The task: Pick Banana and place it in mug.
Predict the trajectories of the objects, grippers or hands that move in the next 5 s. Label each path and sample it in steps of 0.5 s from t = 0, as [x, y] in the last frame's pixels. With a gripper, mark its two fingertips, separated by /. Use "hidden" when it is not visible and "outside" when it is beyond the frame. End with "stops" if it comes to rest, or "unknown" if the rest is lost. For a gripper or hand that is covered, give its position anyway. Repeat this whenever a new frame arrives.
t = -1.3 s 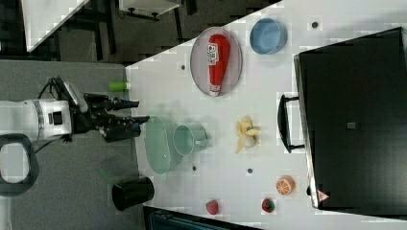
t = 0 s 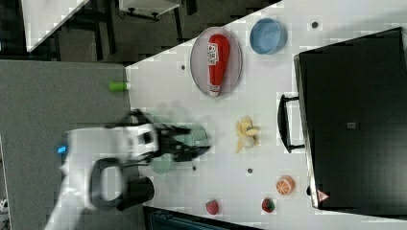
peeled toy banana: [246, 135] [246, 135] [246, 135] [246, 136] [243, 138] [226, 144] [189, 149] [165, 154] [149, 160] [146, 164] [161, 168]
robot gripper: [210, 147]/[191, 131] [233, 141]/[213, 134] [248, 136]/[231, 135] [252, 133]/[242, 133] [252, 132]/[248, 133] [235, 139]/[232, 139] [198, 140]/[194, 140] [173, 146]/[169, 146] [157, 153]/[154, 153] [154, 158]/[151, 158] [161, 158]/[155, 155]

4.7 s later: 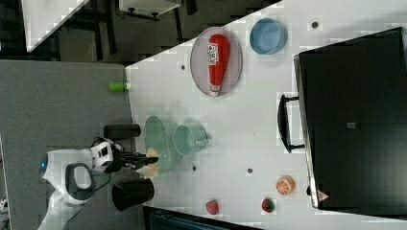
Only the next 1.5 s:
peeled toy banana: [149, 165] [171, 171] [192, 177] [204, 180]
robot gripper: [158, 159]/[155, 159] [163, 157]/[155, 152] [167, 154]/[155, 146] [170, 152]/[155, 142]

